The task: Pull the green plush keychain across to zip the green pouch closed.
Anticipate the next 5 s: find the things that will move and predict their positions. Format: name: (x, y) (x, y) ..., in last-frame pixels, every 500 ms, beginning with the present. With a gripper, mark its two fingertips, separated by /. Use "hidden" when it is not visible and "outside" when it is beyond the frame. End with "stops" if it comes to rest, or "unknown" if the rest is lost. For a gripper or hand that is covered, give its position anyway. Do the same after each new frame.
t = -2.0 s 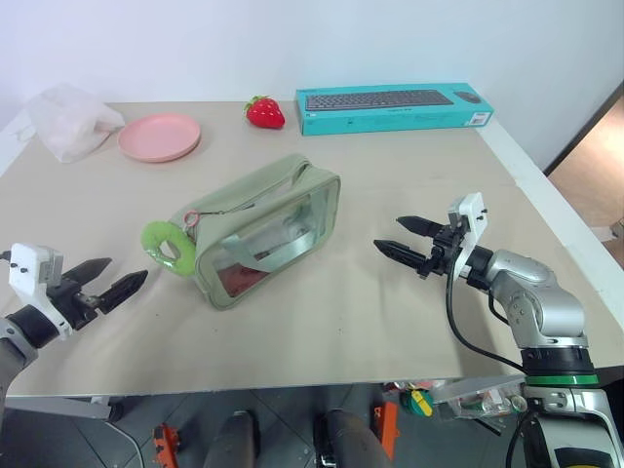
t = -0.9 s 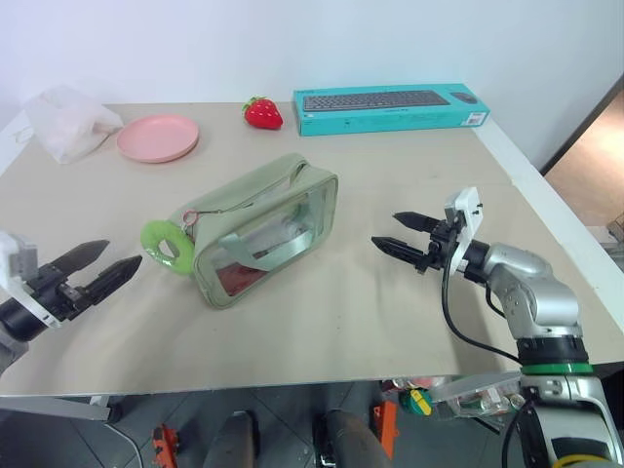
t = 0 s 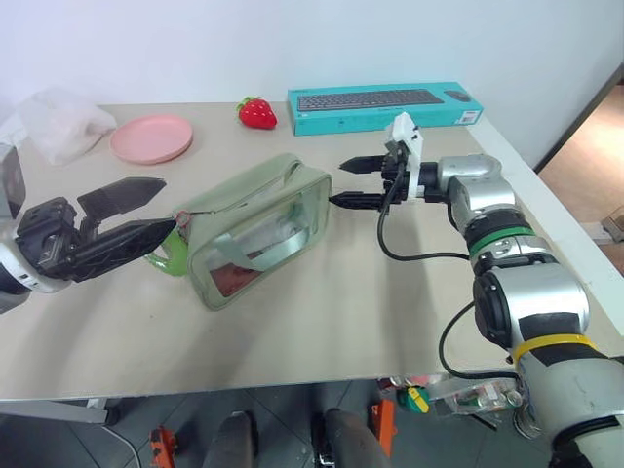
green pouch with clear window: (252, 230) (248, 230) (250, 233) (264, 224) (262, 229) (263, 227) (263, 227) (264, 229) (265, 232) stops
green plush ring keychain: (163, 248) (158, 248) (159, 247) (170, 217) (168, 212) (170, 210) (170, 210) (171, 209) (178, 203) stops
left gripper: (177, 221)/(167, 182) (182, 230)/(171, 193) (170, 209)/(155, 180) (156, 201)/(141, 179) (160, 206)/(145, 185) (163, 208)/(148, 188) (171, 214)/(156, 194) (169, 218)/(152, 200) (170, 213)/(145, 203) (173, 201)/(154, 197) (180, 205)/(173, 201)
right gripper: (328, 199)/(338, 167) (306, 196)/(317, 170) (317, 194)/(325, 184) (334, 207)/(343, 197) (333, 226)/(345, 211) (333, 223)/(353, 188) (315, 237)/(331, 199) (311, 228)/(329, 205) (314, 231)/(329, 218) stops

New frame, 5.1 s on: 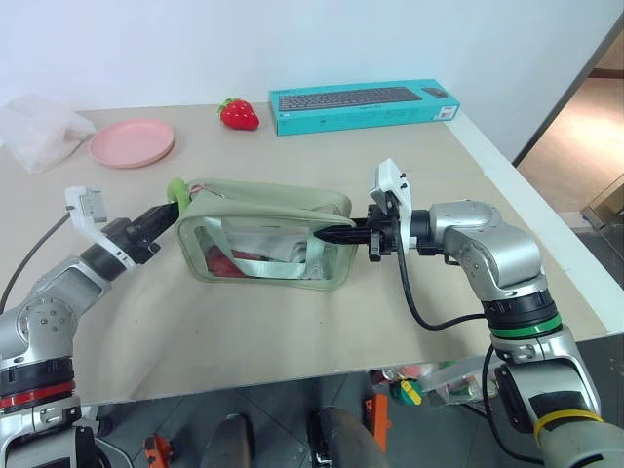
green pouch with clear window: (265, 234) (265, 234) (265, 234) (265, 234) (266, 234) (268, 235) (271, 236) (275, 237) stops
green plush ring keychain: (179, 202) (201, 193) (229, 182) (234, 178) (234, 178) (235, 179) (235, 180) (238, 181) (240, 183) (240, 185) (238, 188)
left gripper: (181, 206)/(176, 202) (200, 193)/(189, 188) (224, 179)/(207, 171) (163, 193)/(149, 187) (186, 234)/(174, 229) (198, 236)/(189, 233) (200, 237)/(192, 234) (203, 238)/(195, 236) (205, 241)/(197, 239) stops
right gripper: (313, 234)/(329, 222) (313, 234)/(329, 222) (313, 233)/(329, 222) (312, 233)/(328, 222) (313, 233)/(328, 222) (316, 217)/(330, 198) (320, 189)/(333, 158) (302, 164)/(315, 141) (276, 152)/(284, 157) (247, 157)/(255, 164) (233, 180)/(241, 184)

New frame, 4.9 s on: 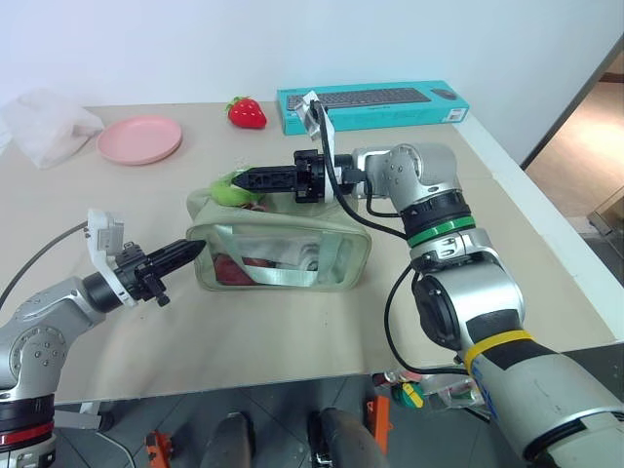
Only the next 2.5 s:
green pouch with clear window: (279, 239) (279, 239) (284, 235) stops
green plush ring keychain: (239, 187) (237, 189) (337, 126) (415, 188) (382, 235) (373, 227)
left gripper: (207, 242)/(199, 240) (208, 241)/(200, 240) (212, 243)/(204, 241) (224, 248)/(216, 246) (218, 242)/(211, 240) (218, 244)/(202, 233)
right gripper: (231, 180)/(240, 184) (239, 180)/(244, 183) (343, 119)/(348, 122) (420, 182)/(425, 182) (377, 232)/(383, 229) (384, 221)/(404, 209)

